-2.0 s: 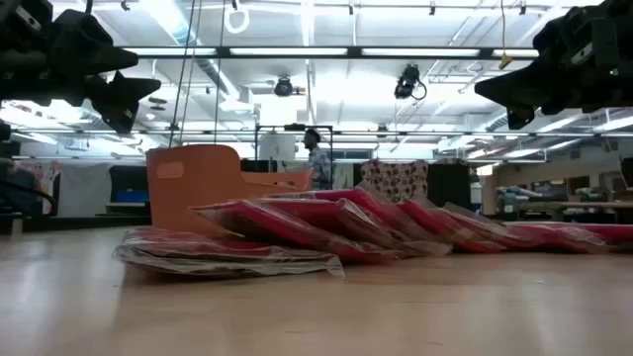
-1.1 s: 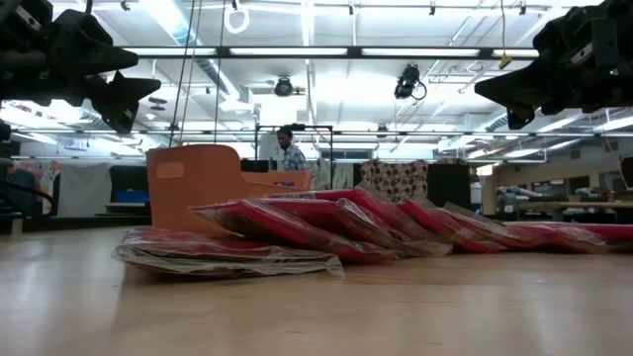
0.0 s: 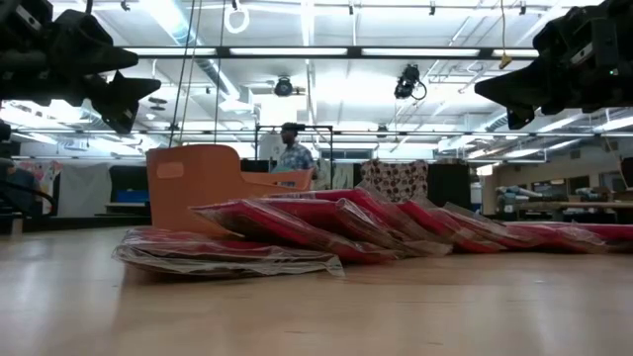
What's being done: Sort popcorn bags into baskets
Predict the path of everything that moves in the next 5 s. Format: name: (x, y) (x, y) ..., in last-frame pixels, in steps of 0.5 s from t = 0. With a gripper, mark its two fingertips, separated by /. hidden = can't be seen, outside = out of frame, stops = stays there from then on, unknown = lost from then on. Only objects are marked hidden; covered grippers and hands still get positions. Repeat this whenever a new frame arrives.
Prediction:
red popcorn bag: (463, 227) (463, 227) (463, 227) (463, 227) (463, 227) (463, 227) (463, 227) (463, 227) (463, 227) (463, 227) (432, 205)
robot's left gripper: (158, 85)/(141, 63) (162, 48)/(145, 26) (171, 60)/(163, 41) (170, 50)/(161, 31) (167, 44)/(163, 28) (165, 44)/(163, 27) (158, 34)/(159, 20) (153, 28)/(155, 16) (152, 27)/(154, 14) (152, 26)/(154, 14) (157, 35)/(158, 22)
robot's right gripper: (474, 88)/(474, 89) (481, 28)/(480, 29) (480, 22)/(480, 23) (427, 78)/(427, 79) (413, 137)/(413, 137) (406, 134)/(406, 134) (415, 152)/(405, 147) (469, 171)/(453, 152) (504, 225)/(489, 197) (478, 247)/(468, 225) (467, 221)/(465, 219)

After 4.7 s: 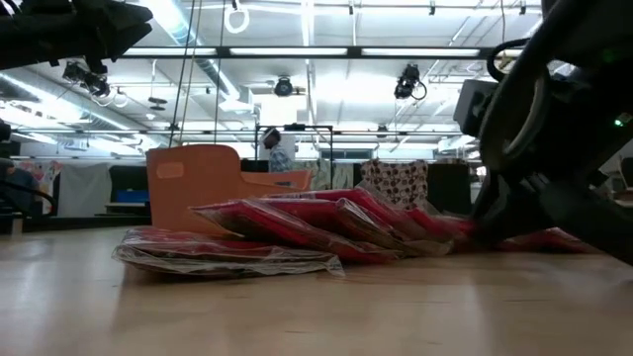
red popcorn bag: (463, 227) (411, 190) (361, 164) (311, 142) (272, 132) (266, 166) (249, 184) hidden hidden hidden hidden
robot's left gripper: (152, 27)/(154, 14) (161, 42)/(162, 28) (168, 48)/(158, 27) (168, 59)/(158, 39) (172, 71)/(167, 53) (173, 73)/(167, 55) (173, 73)/(167, 55) (173, 74)/(169, 58) stops
robot's right gripper: (477, 247)/(473, 238) (429, 177)/(429, 176) (356, 88)/(356, 88) (305, 76)/(305, 76) (281, 97)/(282, 97) (272, 145)/(273, 145) (234, 121)/(241, 129) (291, 130)/(293, 133) (294, 149)/(301, 149) (303, 190)/(316, 183) (308, 227)/(320, 218)

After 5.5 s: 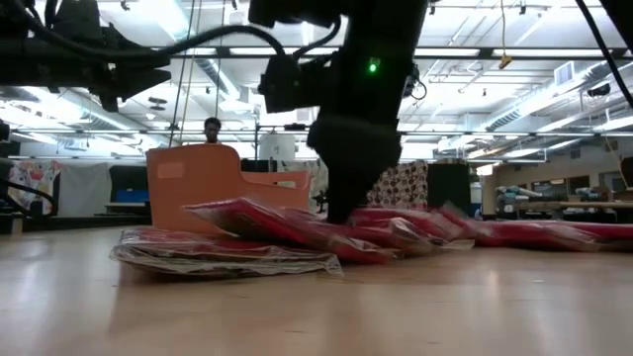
red popcorn bag: (376, 226) (358, 197) (319, 157) (301, 127) (279, 141) (253, 152) (232, 145) (224, 154) (236, 172) (242, 172) hidden
robot's left gripper: (171, 75)/(172, 62) (171, 75)/(172, 62) (170, 57)/(160, 40) (171, 60)/(168, 48) (166, 46)/(167, 39) (164, 39)/(166, 35) (164, 41)/(166, 35) (165, 43)/(166, 37) (167, 46)/(167, 39) (166, 46)/(167, 39) (166, 37)/(164, 30)
robot's right gripper: (337, 222)/(338, 221) (330, 170)/(330, 169) (293, 106)/(293, 106) (299, 84)/(299, 84) (264, 104)/(263, 104) (247, 139)/(247, 139) (234, 122)/(234, 121) (223, 120)/(223, 120) (232, 128)/(232, 128) (245, 150)/(245, 150) (242, 139)/(241, 138)

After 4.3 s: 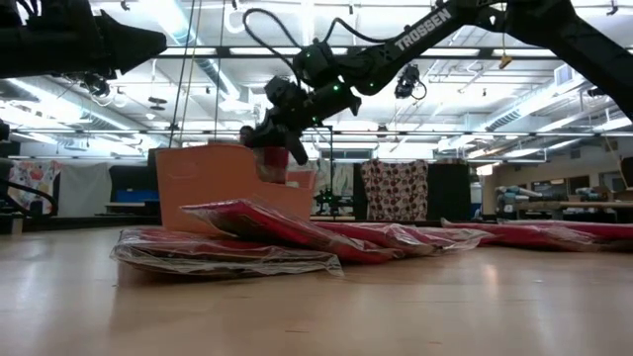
robot's left gripper: (167, 46)/(167, 39) (166, 45)/(168, 40) (166, 35)/(162, 27) (169, 48)/(168, 42) (167, 57)/(170, 52) (168, 60)/(169, 49) (172, 63)/(170, 50) stops
robot's right gripper: (244, 142)/(244, 142) (241, 136)/(241, 136) (248, 156)/(245, 151) (266, 148)/(263, 140) (310, 161)/(312, 159) (378, 195)/(382, 191) (427, 193)/(433, 187) (421, 190)/(431, 188) (373, 195)/(392, 189) (370, 224)/(391, 215) (381, 248)/(397, 237)

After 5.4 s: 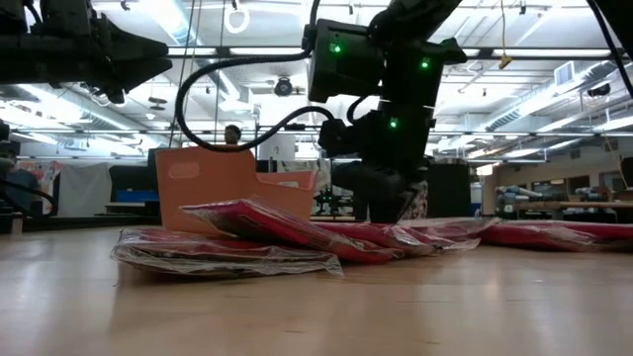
red popcorn bag: (425, 232) (378, 211) (336, 192) (303, 177) (271, 163) (252, 160) hidden hidden hidden hidden hidden
robot's left gripper: (172, 64)/(170, 51) (172, 63)/(170, 50) (171, 81)/(170, 71) (166, 105)/(160, 86) (169, 77)/(162, 60) (166, 45)/(163, 42) (159, 22)/(154, 24) (158, 21)/(154, 24) (151, 0)/outside (156, 13)/(151, 3) (156, 13)/(151, 3)
robot's right gripper: (385, 248)/(387, 247) (357, 207)/(357, 206) (318, 165)/(318, 165) (316, 99)/(316, 99) (257, 97)/(257, 97) (252, 134)/(252, 133) (270, 169)/(267, 163) (289, 159)/(289, 153) (387, 195)/(391, 190) (479, 222)/(487, 211) (498, 246)/(501, 238)

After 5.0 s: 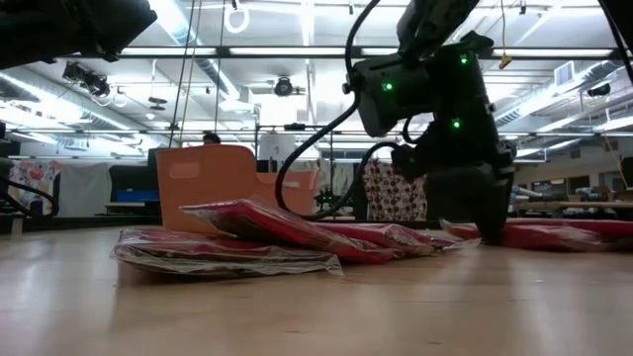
red popcorn bag: (523, 236) (457, 219) (358, 167) (314, 158) (288, 159) (262, 161) hidden hidden hidden hidden hidden
red popcorn bag: (584, 233) (580, 234) (572, 234) stops
robot's left gripper: (156, 13)/(151, 3) (156, 13)/(151, 3) (156, 12)/(151, 2) (163, 38)/(162, 32) (154, 13)/(143, 3) (152, 6)/outside (151, 4)/outside (153, 7)/(144, 2) (159, 21)/(156, 19) (159, 27)/(159, 22) (163, 37)/(160, 23)
robot's right gripper: (498, 246)/(501, 238) (438, 211)/(438, 211) (352, 148)/(352, 148) (273, 137)/(273, 136) (263, 141)/(263, 140) (269, 154)/(269, 153) (258, 175)/(258, 174) (257, 182)/(253, 175) (272, 158)/(270, 150) (317, 168)/(317, 162) (435, 192)/(436, 187)

